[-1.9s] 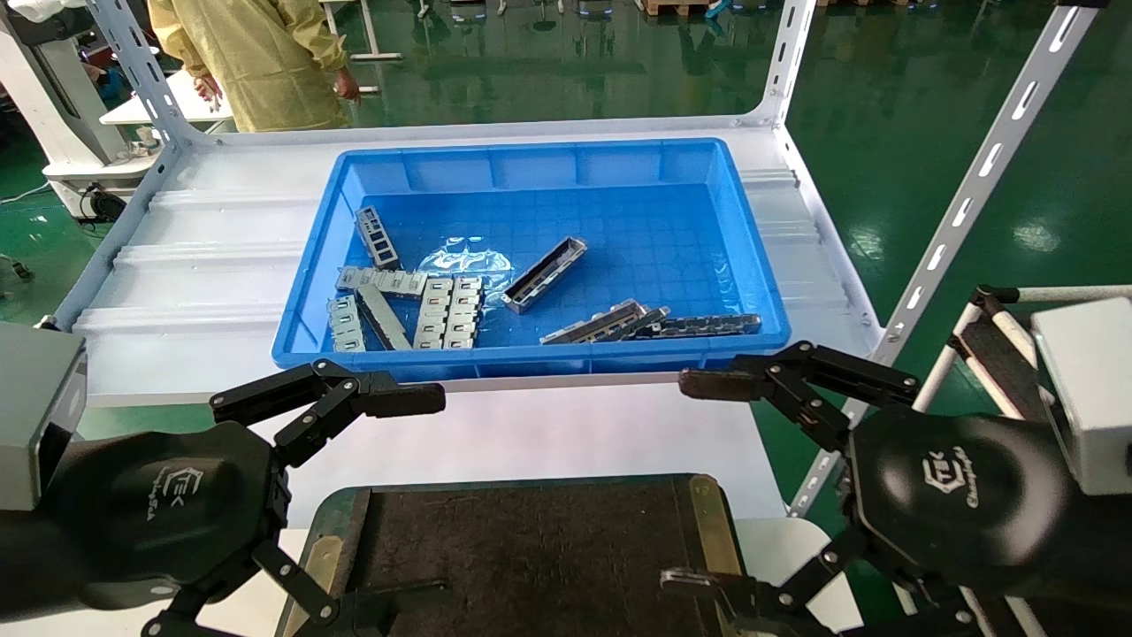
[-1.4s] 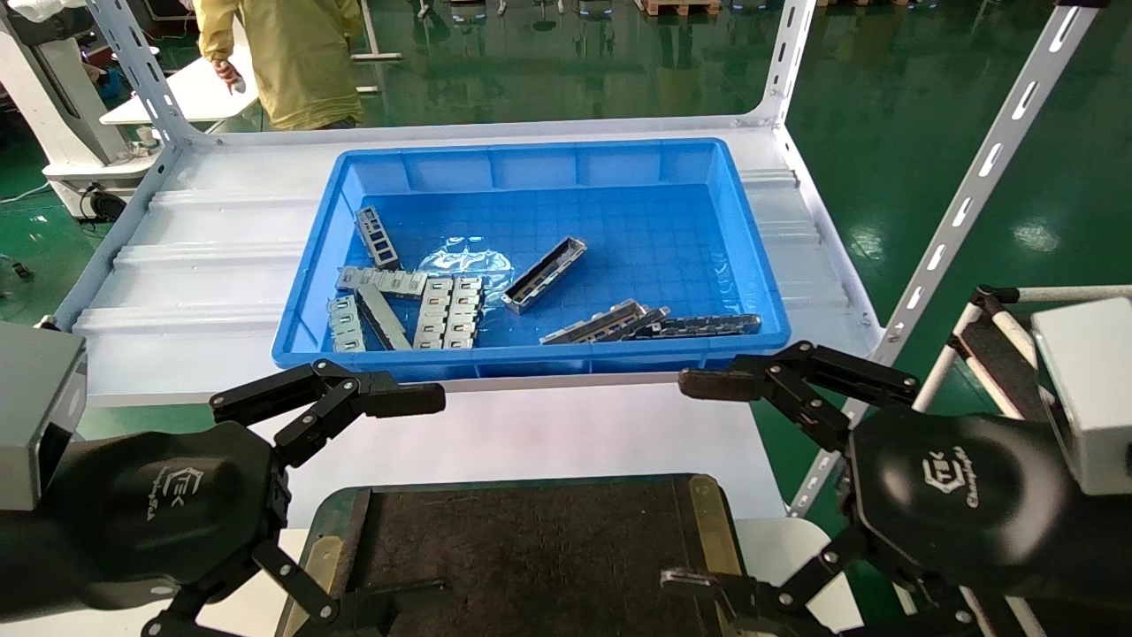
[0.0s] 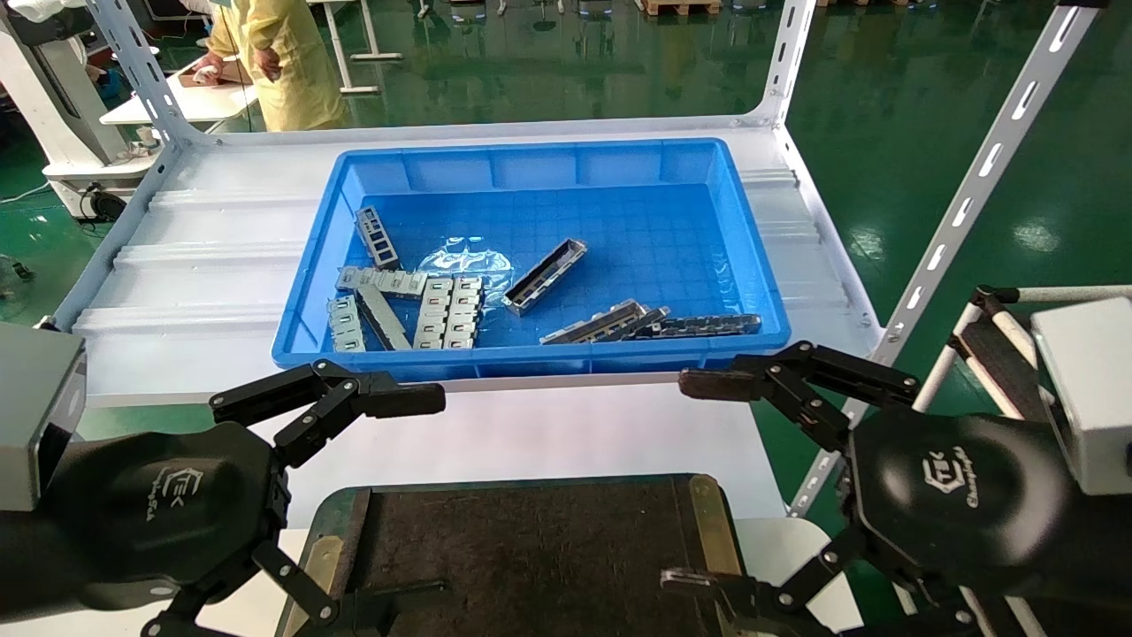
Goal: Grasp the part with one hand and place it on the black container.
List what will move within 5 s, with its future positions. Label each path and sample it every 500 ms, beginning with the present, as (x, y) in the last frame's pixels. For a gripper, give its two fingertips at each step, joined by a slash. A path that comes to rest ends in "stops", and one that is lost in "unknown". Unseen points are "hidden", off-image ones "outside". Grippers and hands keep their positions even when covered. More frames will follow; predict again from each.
slotted metal bracket: (545, 274) (545, 274) (545, 274) (545, 274) (545, 274) (545, 274) (545, 274) (546, 276) (556, 279) (577, 279) (597, 278)
robot's left gripper: (433, 561)/(430, 409) (478, 473)/(458, 353) (537, 338)/(501, 263) (568, 271)/(526, 218) (573, 279)/(530, 231) (561, 296)/(518, 251) (554, 300)/(513, 260) (550, 298)/(521, 271) (544, 282)/(531, 269) (557, 230)/(546, 219) (582, 255)/(572, 241)
robot's right gripper: (737, 564)/(739, 409) (737, 563)/(739, 409) (737, 563)/(739, 409) (737, 563)/(739, 409) (737, 563)/(739, 409) (737, 563)/(739, 409) (733, 557)/(735, 412) (717, 529)/(720, 430) (707, 495)/(709, 457) (706, 479)/(706, 471) (706, 479)/(706, 471)

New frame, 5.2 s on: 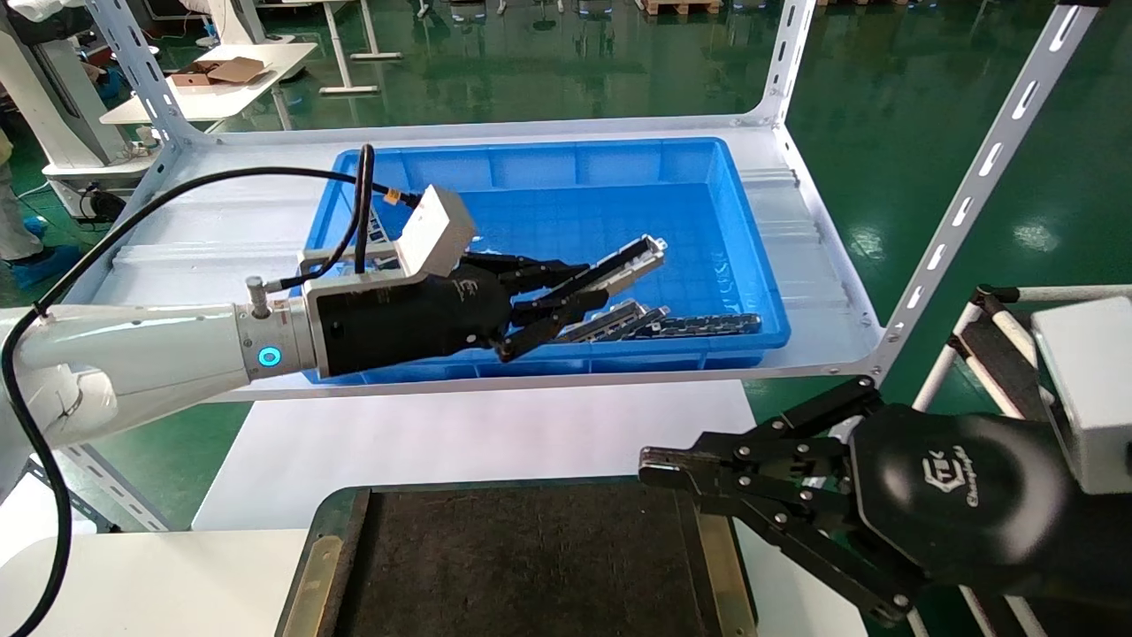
slotted metal bracket: (605, 278) (608, 424) (606, 538) (584, 518) (566, 506) (555, 511) (554, 522) (558, 531) (562, 537) stops
robot's left gripper: (585, 296)/(576, 281) (601, 452)/(595, 433) (580, 548)/(570, 532) (562, 534)/(549, 525) (572, 512)/(558, 508) (558, 513)/(544, 512) (556, 525)/(542, 525) (560, 540)/(545, 540) (563, 547)/(547, 547) (569, 532)/(540, 532) (569, 506)/(522, 499)
robot's right gripper: (706, 479)/(706, 471) (706, 479)/(706, 471) (706, 479)/(706, 471) (706, 479)/(706, 471) (706, 479)/(706, 471) (706, 479)/(706, 471) (706, 479)/(706, 471) (706, 479)/(706, 471) (706, 482)/(707, 468) (709, 506)/(712, 447) (724, 543)/(727, 421)

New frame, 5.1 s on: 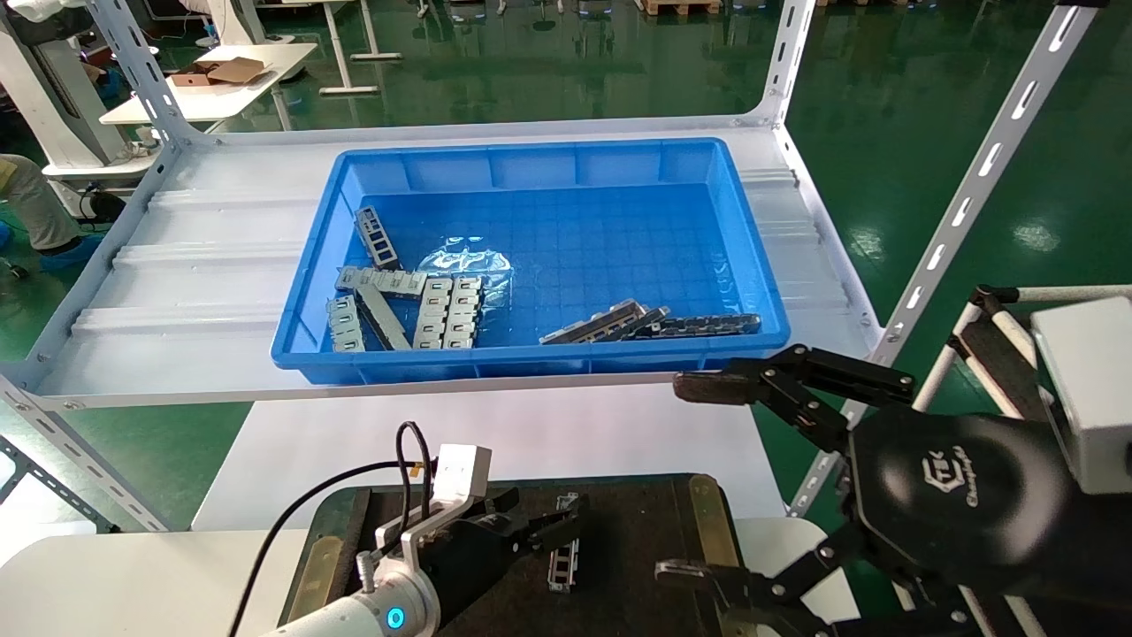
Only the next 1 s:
robot's left gripper: (566, 504)/(516, 494) (538, 504)/(487, 477) (506, 530)/(467, 480)

